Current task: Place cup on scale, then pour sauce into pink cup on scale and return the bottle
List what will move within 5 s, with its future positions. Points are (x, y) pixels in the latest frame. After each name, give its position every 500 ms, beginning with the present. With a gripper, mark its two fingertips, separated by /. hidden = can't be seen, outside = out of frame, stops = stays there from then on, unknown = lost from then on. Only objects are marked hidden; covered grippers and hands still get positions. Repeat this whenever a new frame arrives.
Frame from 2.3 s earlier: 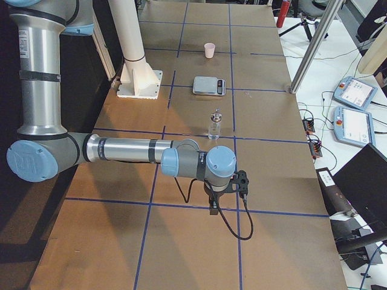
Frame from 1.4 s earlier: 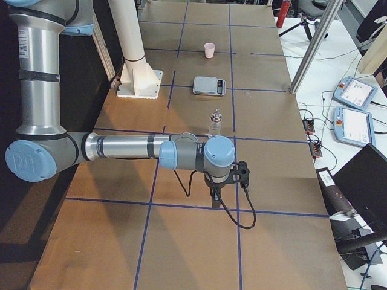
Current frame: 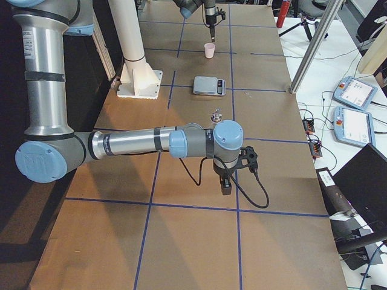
pink cup: (209, 50) (209, 50) (210, 50) (211, 50) (212, 50) (211, 58) (209, 71) (207, 75) (206, 78) stops
robot's left gripper: (213, 37)/(213, 41) (209, 44)/(210, 49) (209, 46)/(209, 50) (209, 49)/(209, 49) (210, 46)/(210, 46) (212, 54)/(212, 54) (206, 70)/(206, 70) (205, 75)/(205, 75) (204, 68)/(207, 71) (214, 45)/(218, 50) (231, 18)/(233, 23)
robot's right gripper: (220, 170)/(224, 191) (221, 169)/(225, 189) (221, 168)/(225, 189) (221, 167)/(225, 188) (222, 167)/(226, 188) (221, 166)/(225, 187) (220, 165)/(223, 186) (221, 163)/(224, 184) (223, 156)/(225, 177) (212, 127)/(212, 146) (197, 102)/(194, 117)

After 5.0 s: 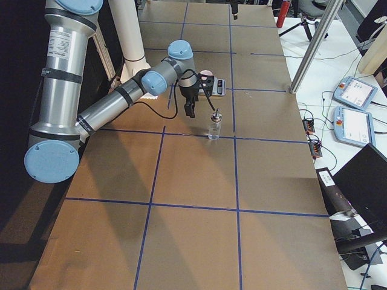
clear glass sauce bottle: (215, 125) (215, 125) (215, 125) (215, 125) (215, 125) (215, 125) (215, 125) (215, 125) (217, 116) (219, 104) (221, 93)
robot's left gripper: (232, 17)/(234, 22) outside/(235, 5) outside outside outside outside outside stops
robot's right gripper: (197, 102)/(194, 117) (193, 107)/(190, 121) (199, 115)/(196, 127) (207, 113)/(204, 125) (209, 118)/(207, 128) (212, 120)/(210, 130) (216, 122)/(216, 132) (218, 122)/(218, 132) (221, 120)/(221, 127) (222, 104)/(225, 109) (222, 93)/(227, 93)

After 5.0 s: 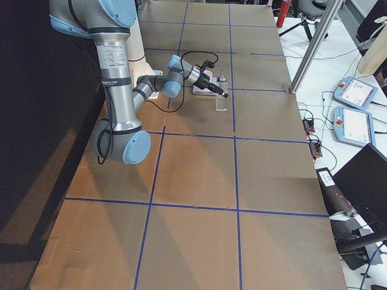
clear glass sauce bottle: (221, 92) (219, 89) (216, 87) (214, 83) (217, 78) (217, 77) (215, 81) (214, 82) (213, 81) (214, 86) (217, 101)
robot's right gripper: (222, 93)/(227, 92) (218, 90)/(222, 86) (215, 90)/(219, 84) (217, 86)/(220, 77) (220, 83)/(223, 72) (221, 82)/(224, 71) (218, 85)/(221, 76) (215, 85)/(218, 79) (214, 82)/(218, 79) (218, 89)/(221, 91) (220, 100)/(221, 106)

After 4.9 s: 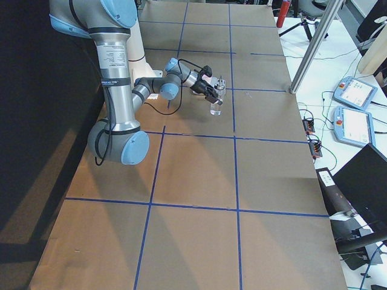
clear glass sauce bottle: (218, 98) (215, 111) (213, 118) (212, 121) (211, 123) stops
robot's right gripper: (220, 97)/(222, 102) (217, 109)/(218, 117) (216, 121)/(216, 129) (216, 124)/(215, 133) (215, 122)/(214, 131) (215, 121)/(214, 132) (210, 119)/(209, 130) (196, 121)/(196, 131) (189, 115)/(189, 126) (198, 124)/(202, 138) (207, 163)/(215, 182)

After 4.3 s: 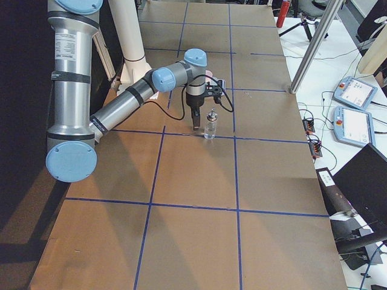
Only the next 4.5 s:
robot's left gripper: outside outside outside outside outside/(215, 0) outside/(215, 0) outside outside stops
robot's right gripper: (193, 116)/(195, 129) (206, 149)/(212, 167) (209, 179)/(215, 199) (210, 184)/(213, 206) (213, 185)/(214, 206) stops

